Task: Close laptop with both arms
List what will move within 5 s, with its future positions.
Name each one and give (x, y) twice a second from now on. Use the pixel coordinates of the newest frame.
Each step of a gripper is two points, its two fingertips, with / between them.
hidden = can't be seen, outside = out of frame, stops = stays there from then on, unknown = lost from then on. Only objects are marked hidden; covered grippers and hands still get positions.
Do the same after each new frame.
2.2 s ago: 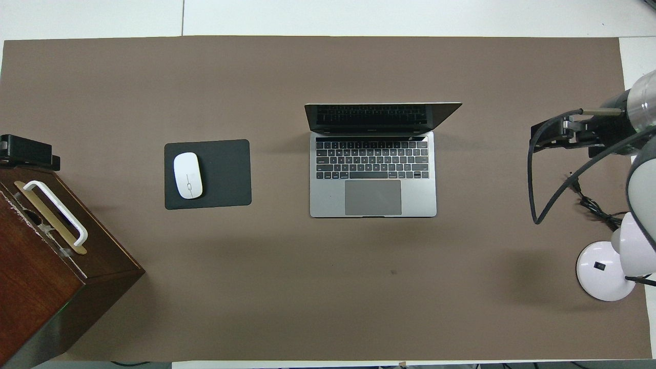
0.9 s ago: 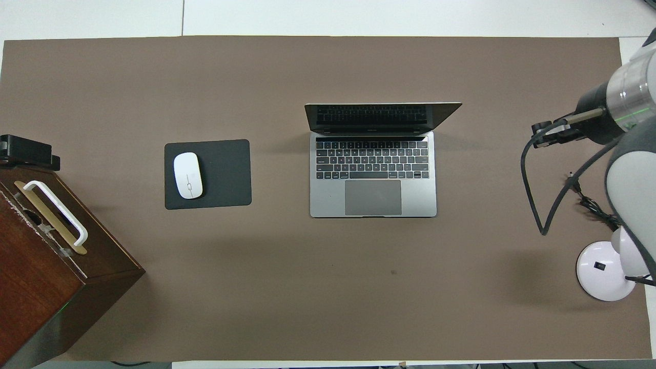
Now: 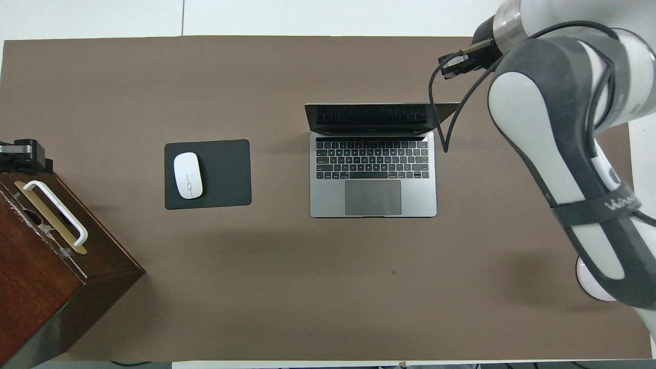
silver laptop: (376, 160) (376, 160) (376, 160) (376, 160) (376, 160) (376, 161) (375, 164) (375, 166) (375, 169) stops
robot's left gripper: (47, 165)/(29, 167) (45, 153)/(44, 153) (132, 146)/(131, 147) (199, 174)/(199, 174) (252, 183)/(252, 183) (302, 189)/(302, 189) (317, 192)/(316, 192) (320, 195)/(319, 195) (318, 195)/(318, 195) stops
robot's right gripper: (448, 72)/(448, 72) (426, 61)/(426, 61) (415, 68)/(415, 68) (405, 86)/(404, 86) (402, 98)/(401, 98) (401, 104)/(401, 104) (401, 111)/(401, 111) (401, 116)/(400, 116) (401, 118)/(400, 118) (401, 124)/(401, 124) (403, 132)/(402, 132)

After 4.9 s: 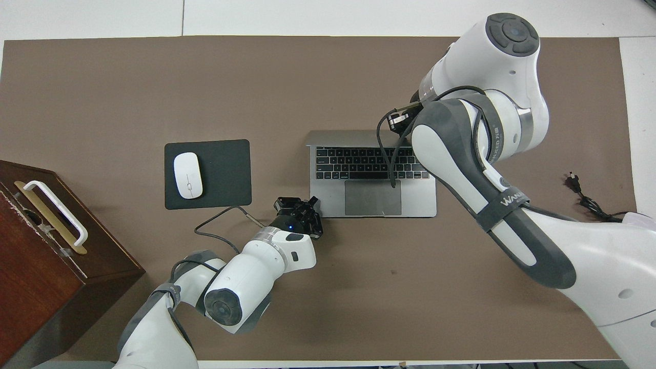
robot's left gripper: (315, 197)/(314, 197) (314, 198)/(314, 198) (314, 198)/(314, 198) (314, 198)/(314, 198) (314, 198)/(314, 198) (314, 198)/(314, 198) (314, 198)/(314, 198) (313, 198)/(313, 198) (310, 202)/(310, 202) (296, 215)/(296, 215) (268, 226)/(267, 226)
robot's right gripper: (402, 130)/(402, 130) (403, 142)/(403, 142) (405, 150)/(405, 150) (405, 160)/(405, 160) (403, 167)/(403, 167) (403, 167)/(403, 167) (408, 160)/(407, 160) (419, 157)/(418, 158) (427, 158)/(426, 158) (457, 165)/(438, 167) (527, 169)/(472, 170)

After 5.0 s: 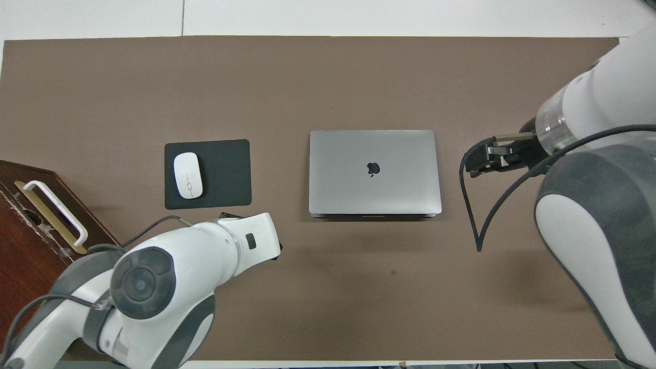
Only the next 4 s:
robot's left gripper: (264, 226)/(264, 226) (217, 219)/(208, 216) (160, 209)/(111, 201) (99, 197)/(46, 197) (59, 181)/(1, 189) (71, 167)/(16, 175) (81, 174)/(28, 180) (79, 171)/(25, 176) (68, 167)/(12, 172)
robot's right gripper: (531, 170)/(476, 170) (575, 170)/(519, 168) (598, 168)/(543, 163) (642, 170)/(586, 159) (646, 151)/(590, 145) (632, 137)/(576, 139) (633, 131)/(576, 132) stops

